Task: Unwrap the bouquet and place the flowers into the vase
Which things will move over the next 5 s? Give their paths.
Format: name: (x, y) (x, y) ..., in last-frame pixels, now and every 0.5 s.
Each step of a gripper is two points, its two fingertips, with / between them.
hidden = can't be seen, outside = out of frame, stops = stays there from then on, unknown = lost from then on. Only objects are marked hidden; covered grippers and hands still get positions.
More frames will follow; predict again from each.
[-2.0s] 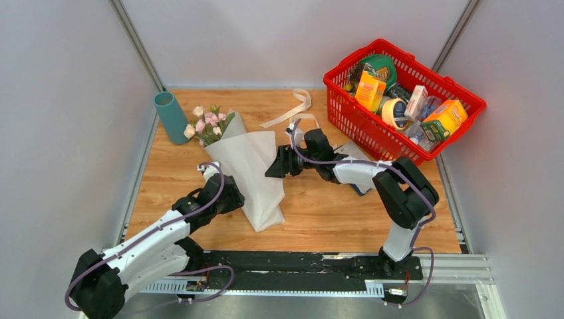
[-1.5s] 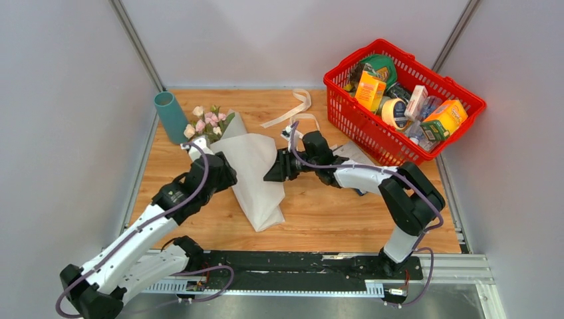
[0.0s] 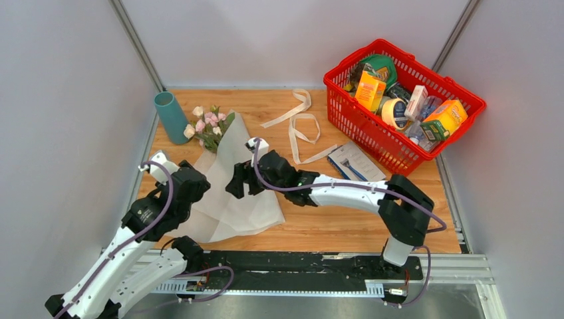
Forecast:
white wrapping paper: (229, 189) (226, 189) (226, 189) (226, 184) (234, 166) (233, 174) (233, 179) (245, 171) (250, 170) (253, 171) (256, 170)
robot's left gripper: (191, 185)/(204, 175) (180, 182)/(192, 171) (183, 185)/(195, 174) (188, 188)/(199, 178) (191, 186)/(204, 176) (195, 186)/(207, 177) (197, 190)/(209, 181) (207, 191)/(218, 182) (219, 188)/(228, 181) (242, 193)/(253, 187) (264, 190)/(274, 187)
robot's right gripper: (226, 189)/(243, 181) (215, 214)/(231, 201) (221, 220)/(235, 207) (232, 207)/(232, 207) (256, 179)/(256, 179) (257, 182)/(257, 182) (262, 178)/(262, 178) (302, 150)/(303, 150) (310, 152)/(323, 155) (309, 143)/(326, 144) (312, 142)/(329, 142)

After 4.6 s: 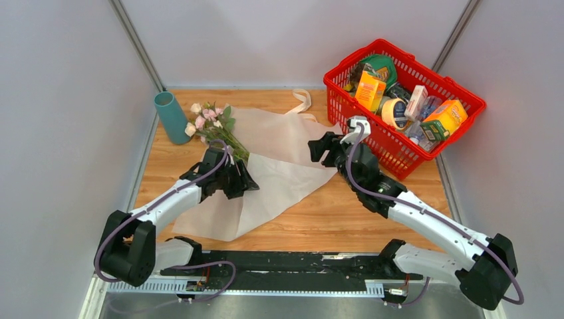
white wrapping paper: (254, 171) (256, 170) (258, 171) (259, 172) (265, 181) (267, 186) stops
robot's left gripper: (248, 193)/(258, 187) (270, 190)/(280, 189) (287, 206)/(297, 208) (289, 213)/(298, 217) (271, 184)/(287, 189) (242, 174)/(261, 175) (212, 171)/(232, 168) (195, 175)/(216, 173) (194, 175)/(214, 173) (190, 171)/(210, 168) (191, 171)/(210, 169)
robot's right gripper: (310, 142)/(327, 143) (312, 142)/(329, 142) (305, 150)/(322, 149) (298, 164)/(312, 162) (304, 207)/(316, 204) (303, 196)/(314, 194) (306, 212)/(316, 211) (312, 210)/(320, 211) (303, 190)/(314, 190) (261, 159)/(268, 155) (251, 160)/(257, 157)

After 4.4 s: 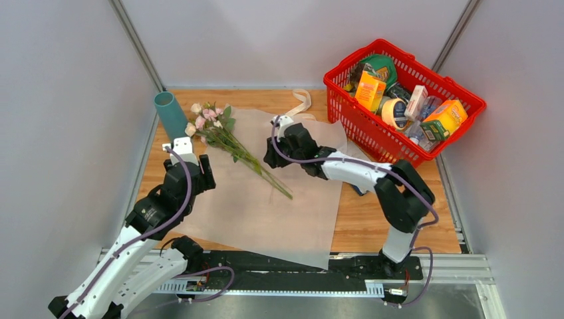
thin leafy stem: (237, 151) (237, 151) (237, 151) (237, 151) (237, 151) (238, 151) (238, 153) (237, 158) (232, 161) (186, 105) (148, 68)
robot's left gripper: (191, 171)/(210, 169) (190, 171)/(210, 169) (191, 171)/(211, 169) (190, 172)/(210, 169) (190, 172)/(210, 169) (191, 172)/(210, 169) (204, 174)/(222, 172) (232, 166)/(246, 164) (246, 163)/(246, 163) (188, 94)/(188, 94) (138, 53)/(138, 53)
robot's right gripper: (265, 159)/(273, 156) (251, 160)/(258, 157) (246, 154)/(250, 151) (243, 161)/(247, 158) (245, 159)/(245, 159) (247, 155)/(247, 155) (257, 173)/(258, 173) (255, 176)/(255, 176) (253, 184)/(256, 178) (266, 192)/(275, 176) (267, 194)/(277, 179)

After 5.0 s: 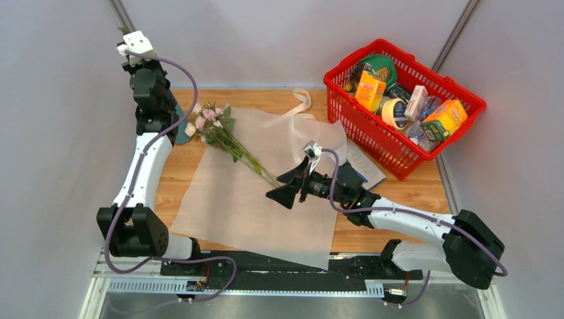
thin leafy stem: (144, 64) hidden hidden (166, 108) stops
robot's left gripper: (136, 52)/(136, 52) (148, 67)/(148, 67) (144, 87)/(159, 80) (186, 159)/(199, 152) (190, 166)/(203, 160) (191, 166)/(204, 160) (191, 166)/(204, 160) (191, 166)/(204, 160) (194, 165)/(207, 160) (214, 157)/(223, 151) (238, 155)/(245, 148)
robot's right gripper: (266, 194)/(276, 179) (264, 191)/(276, 177) (262, 172)/(280, 163) (260, 163)/(269, 159) (257, 164)/(263, 161) (257, 163)/(263, 160) (259, 165)/(263, 163) (262, 164)/(262, 164) (263, 157)/(263, 157) (262, 160)/(262, 160) (260, 163)/(260, 163)

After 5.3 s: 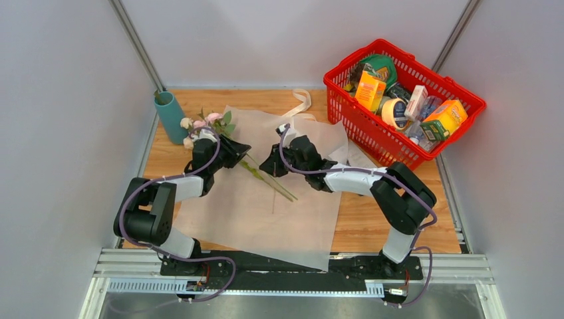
stem with two pink blooms: (243, 149) (241, 142) (241, 124) (188, 72) (140, 49) (124, 39) (123, 35) (136, 45) (150, 55) (157, 62) (153, 61)
robot's left gripper: (245, 151)/(249, 146) (249, 141)/(249, 141) (250, 133)/(250, 133) (209, 91)/(209, 91) (149, 50)/(149, 50) (115, 25)/(115, 25) (130, 30)/(130, 30) (152, 63)/(153, 63) (150, 86)/(166, 81) (182, 127)/(196, 122) (209, 162)/(221, 159)
robot's right gripper: (260, 167)/(260, 167) (259, 170)/(264, 168) (262, 166)/(279, 159) (274, 170)/(291, 163) (276, 171)/(292, 163) (278, 170)/(294, 161) (279, 170)/(295, 160) (279, 170)/(295, 159) (279, 170)/(296, 160) (272, 166)/(291, 158) (263, 170)/(280, 161)

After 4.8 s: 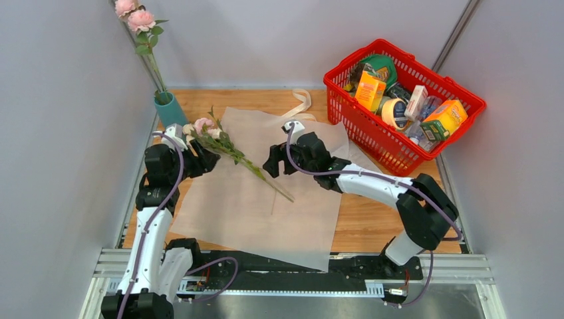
cream rose stem: (227, 155) (227, 155) (227, 155) (228, 154) (229, 152) (231, 151) (228, 147) (219, 142) (211, 137) (204, 132) (193, 121)
robot's left gripper: (206, 159)/(218, 155) (210, 166)/(222, 162) (209, 167)/(221, 164) (209, 168)/(221, 164) (209, 168)/(221, 164) (209, 168)/(221, 164) (208, 168)/(221, 164) (211, 164)/(223, 160) (218, 154)/(224, 152) (221, 151)/(221, 151) (209, 135)/(209, 135)
robot's right gripper: (264, 166)/(282, 158) (264, 173)/(274, 167) (261, 169)/(270, 163) (261, 166)/(267, 162) (262, 171)/(265, 168) (262, 171)/(262, 170) (261, 162)/(261, 162) (257, 166)/(257, 166) (242, 175)/(242, 175) (240, 178)/(240, 178) (242, 184)/(254, 171)

